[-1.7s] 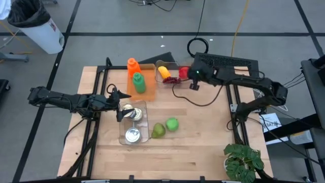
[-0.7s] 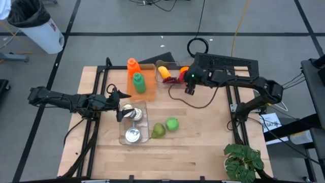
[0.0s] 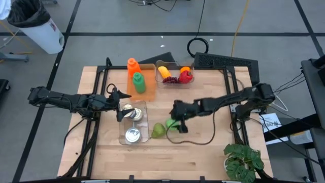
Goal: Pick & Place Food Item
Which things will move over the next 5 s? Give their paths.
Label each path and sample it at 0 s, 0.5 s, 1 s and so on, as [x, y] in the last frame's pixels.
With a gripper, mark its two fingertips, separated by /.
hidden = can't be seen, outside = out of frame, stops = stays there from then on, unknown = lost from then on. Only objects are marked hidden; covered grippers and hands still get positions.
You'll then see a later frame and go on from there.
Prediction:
green apple: [172, 124] [173, 122] [173, 109] [173, 81] [174, 67] [175, 68] [176, 68] [176, 68] [176, 70] [176, 72] [174, 78]
robot's right gripper: [171, 126]/[170, 113] [172, 132]/[170, 120] [171, 117]/[171, 106] [168, 82]/[172, 72] [171, 69]/[177, 62] [171, 71]/[178, 62] [172, 70]/[179, 63] [171, 69]/[179, 63] [170, 73]/[176, 66] [172, 73]/[179, 65] [170, 80]/[176, 73]

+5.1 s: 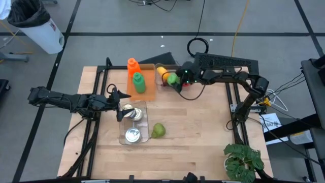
green apple: [173, 79] [175, 73] stops
green pear: [158, 131] [158, 131] [158, 131] [159, 129] [160, 128] [161, 126] [162, 99] [168, 77] [169, 78] [169, 80] [168, 81]
robot's right gripper: [171, 82]/[177, 75] [172, 78]/[177, 70] [164, 120]/[161, 107] [157, 135]/[155, 122] [160, 137]/[158, 125] [161, 130]/[160, 119] [161, 102]/[163, 91] [164, 79]/[169, 70] [164, 82]/[169, 73] [163, 80]/[169, 70] [175, 78]/[182, 66]

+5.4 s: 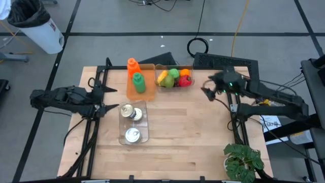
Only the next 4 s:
robot's left gripper: [118, 91]/[120, 105] [129, 97]/[130, 111] [126, 98]/[126, 111] stops
robot's right gripper: [200, 87]/[207, 77] [199, 98]/[201, 86] [203, 103]/[204, 91] [200, 108]/[201, 96] stops

